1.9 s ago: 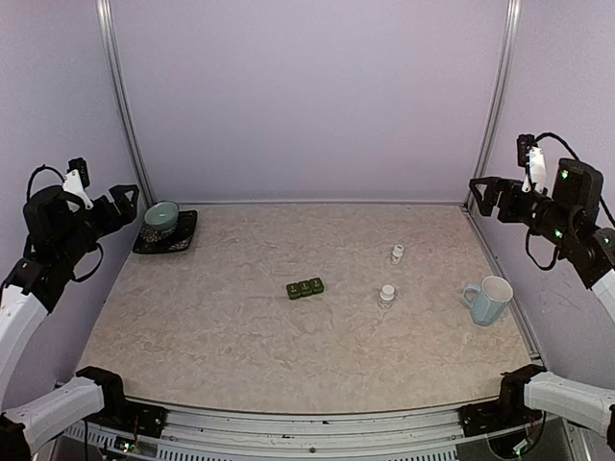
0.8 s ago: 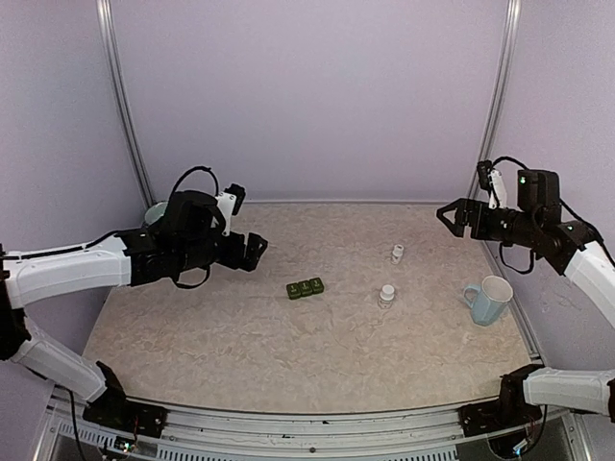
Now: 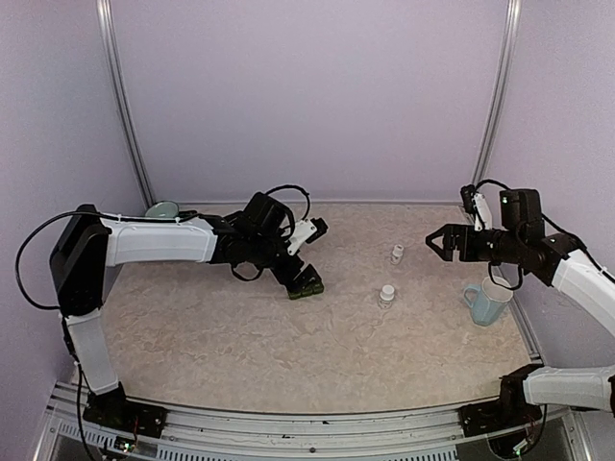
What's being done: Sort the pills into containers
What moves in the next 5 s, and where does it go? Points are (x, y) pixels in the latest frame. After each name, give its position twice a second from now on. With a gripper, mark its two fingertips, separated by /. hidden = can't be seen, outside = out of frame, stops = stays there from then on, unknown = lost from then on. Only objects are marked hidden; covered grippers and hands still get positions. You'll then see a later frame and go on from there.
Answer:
green pill organizer: (305, 288) (305, 288) (305, 288) (305, 288) (307, 285) (323, 285) (333, 284) (336, 286) (339, 290) (341, 294) (342, 298)
robot's left gripper: (297, 254)/(318, 281) (292, 266)/(309, 291) (290, 277)/(304, 301) (292, 287)/(301, 303) (295, 289)/(301, 300) (311, 283)/(318, 294) (320, 286)/(327, 298) (321, 290)/(331, 306) (323, 291)/(333, 308) (325, 297)/(334, 314) (325, 298)/(336, 318)
robot's right gripper: (427, 240)/(455, 241) (426, 239)/(454, 240) (425, 240)/(452, 241) (424, 243)/(452, 244) (421, 245)/(447, 246) (405, 255)/(422, 248) (378, 277)/(391, 257) (368, 279)/(379, 272) (357, 282)/(366, 286) (347, 288)/(354, 293) (346, 289)/(349, 291)

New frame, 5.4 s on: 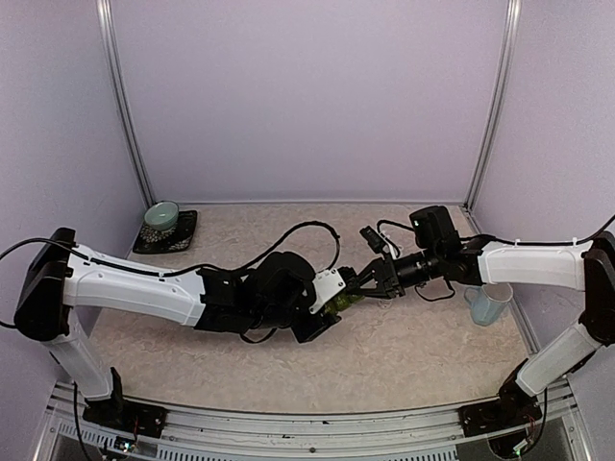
robot's left gripper: (326, 298)/(339, 320) (329, 294)/(344, 320) (323, 294)/(338, 319) (325, 292)/(338, 315) (327, 296)/(337, 313) (327, 299)/(336, 316) (326, 301)/(337, 317) (321, 280)/(341, 308) (317, 295)/(340, 329) (320, 288)/(342, 321) (323, 294)/(340, 322)

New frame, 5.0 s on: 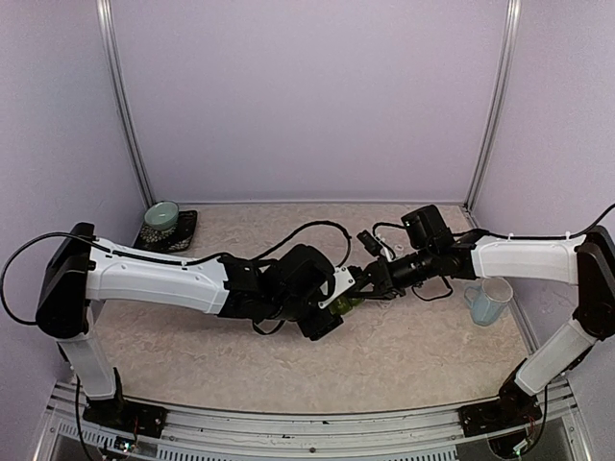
robot's left gripper: (323, 294)/(340, 322) (325, 298)/(337, 320) (327, 303)/(335, 318) (325, 305)/(333, 319) (326, 286)/(344, 314) (321, 291)/(342, 324) (322, 294)/(340, 325) (319, 291)/(338, 323) (322, 285)/(337, 311) (319, 280)/(332, 299) (325, 288)/(326, 290)

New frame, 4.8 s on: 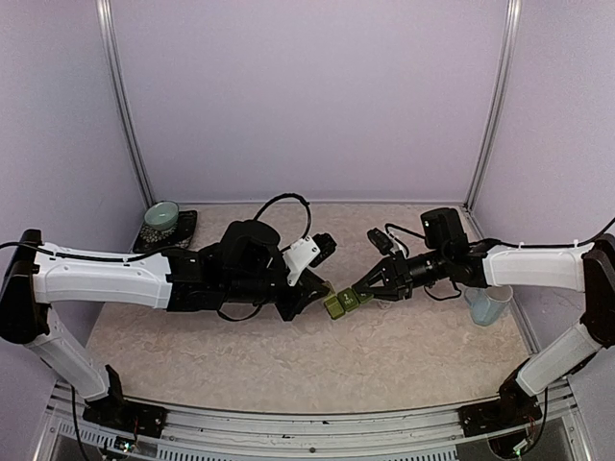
green pill organizer: (348, 300) (348, 300) (352, 302) (354, 303) (353, 303) (350, 293) (350, 285) stops
robot's left gripper: (322, 285)/(327, 292) (325, 288)/(326, 290) (333, 284)/(335, 286) (332, 290)/(334, 292) (332, 290)/(335, 294) (316, 276)/(339, 301) (310, 274)/(330, 285) (323, 275)/(336, 279) (331, 275)/(337, 277) (333, 274)/(336, 275) (333, 272)/(334, 272)
robot's right gripper: (356, 288)/(358, 292) (356, 289)/(359, 297) (355, 292)/(358, 300) (357, 301)/(358, 303) (357, 301)/(358, 303) (354, 290)/(355, 293) (353, 281)/(353, 284) (353, 281)/(353, 285) (353, 279)/(353, 283) (353, 278)/(353, 283) (353, 284)/(353, 289)

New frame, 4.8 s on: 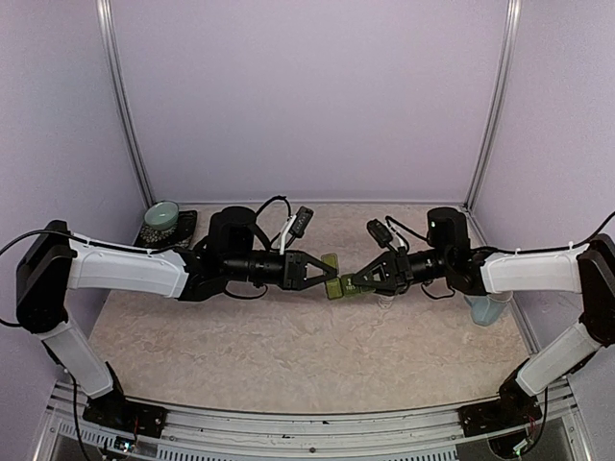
green pill organizer: (349, 284) (348, 280) (348, 279) (348, 278) (348, 278) (336, 277) (314, 275) (297, 278) (291, 282) stops
robot's left gripper: (333, 273)/(335, 274) (332, 270)/(333, 270) (332, 269)/(333, 269) (333, 268)/(334, 268) (333, 266)/(334, 266) (323, 267)/(323, 266) (298, 268)/(299, 268) (283, 271)/(284, 271) (274, 277)/(281, 274) (260, 284)/(278, 275) (281, 235)/(310, 231)
robot's right gripper: (353, 281)/(353, 285) (353, 285)/(353, 291) (349, 287)/(349, 293) (348, 282)/(348, 287) (347, 280)/(347, 283) (349, 282)/(350, 295) (366, 276)/(375, 288) (371, 274)/(380, 284) (373, 272)/(382, 282) (375, 276)/(388, 279) (389, 288)/(409, 285)

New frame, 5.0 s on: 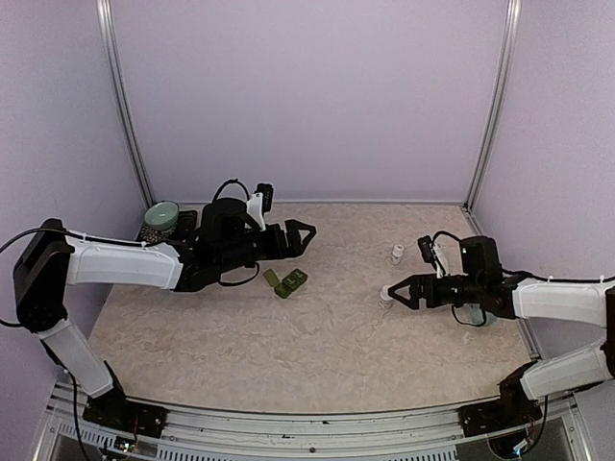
white pill bottle: (386, 296) (386, 296) (386, 296) (385, 295) (380, 293) (376, 292) (372, 293) (365, 285) stops
robot's left gripper: (283, 234)/(313, 231) (285, 242)/(316, 240) (278, 236)/(310, 232) (272, 241)/(304, 238) (268, 242)/(299, 238) (268, 242)/(299, 238) (269, 243)/(300, 239) (304, 255)/(336, 258) (336, 258)/(367, 271) (344, 268)/(373, 282) (350, 274)/(371, 285)
robot's right gripper: (390, 290)/(410, 288) (398, 294)/(419, 291) (386, 307)/(406, 300) (381, 310)/(397, 303) (380, 305)/(387, 301) (371, 304)/(383, 298) (367, 298)/(375, 294) (356, 294)/(363, 287) (357, 298)/(363, 291) stops

